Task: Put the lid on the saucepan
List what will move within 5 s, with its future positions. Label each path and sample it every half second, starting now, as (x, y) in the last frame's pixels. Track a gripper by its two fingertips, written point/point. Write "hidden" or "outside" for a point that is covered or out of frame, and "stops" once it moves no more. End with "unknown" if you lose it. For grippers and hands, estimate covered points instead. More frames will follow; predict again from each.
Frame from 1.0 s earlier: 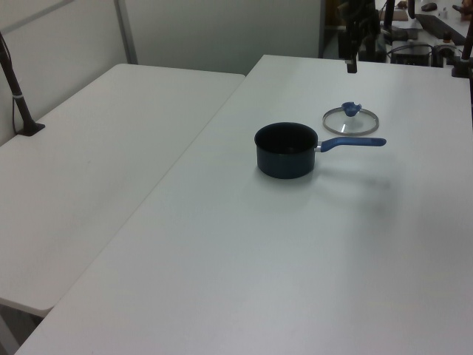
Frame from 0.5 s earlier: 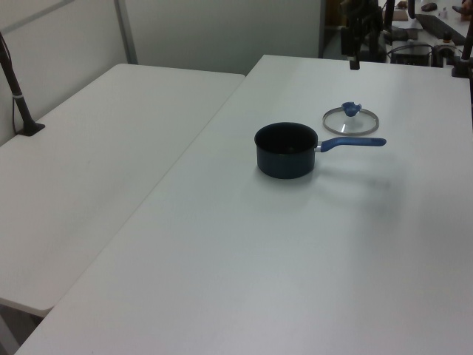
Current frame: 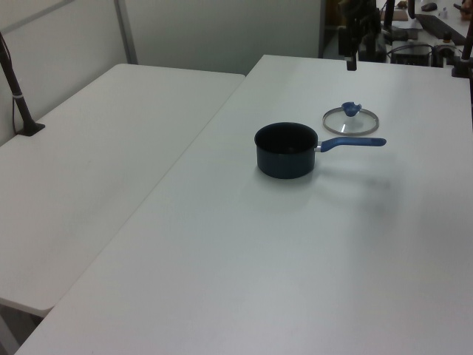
glass lid with blue knob: (350, 121) (350, 121) (350, 121) (350, 121) (350, 121) (350, 121) (354, 121) (347, 101) (327, 98) (300, 115) (297, 131)
gripper: (371, 56)/(353, 70) (361, 61)/(343, 75) (362, 65)/(343, 77) (357, 88)/(339, 99) (361, 96)/(346, 108) (358, 101)/(344, 112) (358, 106)/(349, 114) (354, 94)/(345, 101) (331, 82)/(319, 88) (305, 98)/(292, 105) (303, 114)/(290, 122)

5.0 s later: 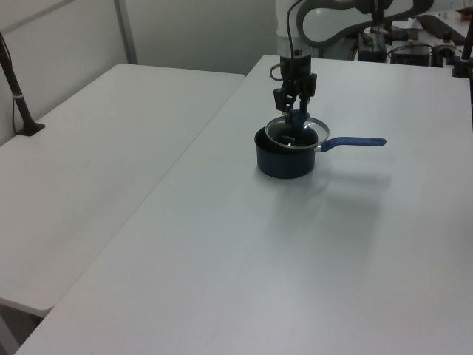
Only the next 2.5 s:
glass lid with blue knob: (297, 132) (292, 136) (288, 136) stops
gripper: (303, 115)/(290, 123) (298, 120)/(284, 128) (293, 120)/(278, 127) (292, 121)/(275, 129) (295, 109)/(273, 120) (328, 77)/(309, 89)

